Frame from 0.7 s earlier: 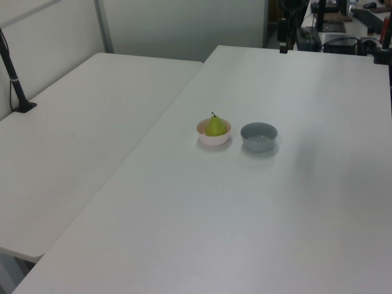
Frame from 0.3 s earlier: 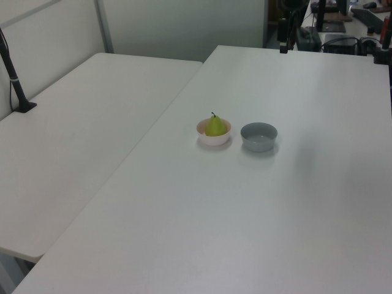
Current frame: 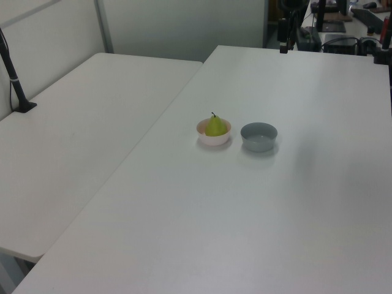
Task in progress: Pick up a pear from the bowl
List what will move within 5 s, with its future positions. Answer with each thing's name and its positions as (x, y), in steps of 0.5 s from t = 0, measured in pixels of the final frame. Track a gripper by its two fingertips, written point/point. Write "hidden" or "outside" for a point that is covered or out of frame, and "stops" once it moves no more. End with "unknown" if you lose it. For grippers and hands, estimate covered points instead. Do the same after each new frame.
green pear: (216, 128) (216, 128) (216, 128) (216, 128) (216, 128) (216, 128) (216, 128) (216, 129) (215, 126) (218, 111) (227, 89)
gripper: (292, 41)/(284, 53) (287, 42)/(279, 54) (270, 52)/(262, 65) (245, 80)/(237, 92) (230, 103)/(222, 116) (224, 115)/(217, 129) (222, 120)/(214, 134) (218, 121)/(212, 132) (217, 121)/(211, 132) (219, 107)/(212, 118) (230, 79)/(223, 88)

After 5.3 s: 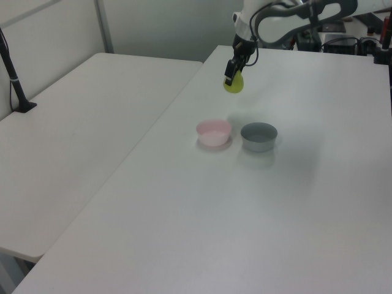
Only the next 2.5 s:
green pear: (233, 83) (228, 98) (227, 102) stops
gripper: (237, 76)/(228, 85) (231, 92)/(223, 101) (232, 93)/(222, 105) (229, 77)/(219, 90) (251, 65)/(241, 77) (284, 51)/(275, 63)

